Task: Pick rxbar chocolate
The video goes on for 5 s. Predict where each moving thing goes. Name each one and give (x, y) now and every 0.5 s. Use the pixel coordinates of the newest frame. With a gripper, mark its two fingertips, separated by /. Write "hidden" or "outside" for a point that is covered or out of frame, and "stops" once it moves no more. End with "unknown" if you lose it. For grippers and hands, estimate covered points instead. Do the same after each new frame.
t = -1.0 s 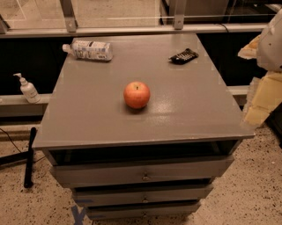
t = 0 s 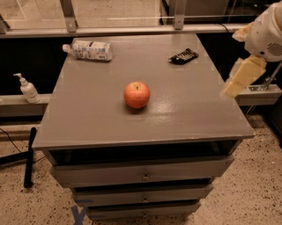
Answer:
robot gripper: (224, 97)/(234, 36) (207, 78)/(227, 25) (197, 72)/(221, 26) (189, 70)/(216, 28) (178, 67)/(206, 30) (171, 67)/(199, 34) (170, 69)/(197, 39) (169, 69)/(197, 42) (167, 67)/(196, 43) (171, 63)/(191, 47) (180, 57)/(182, 53)

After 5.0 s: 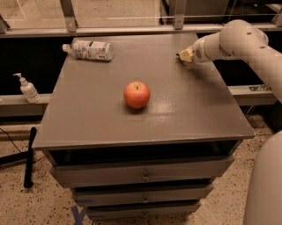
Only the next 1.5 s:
black rxbar chocolate bar: (188, 56) (187, 52) (187, 47) (187, 44)
robot gripper: (180, 57)/(182, 53) (181, 48)/(182, 45) (183, 40)/(183, 37) (183, 34)/(184, 32)

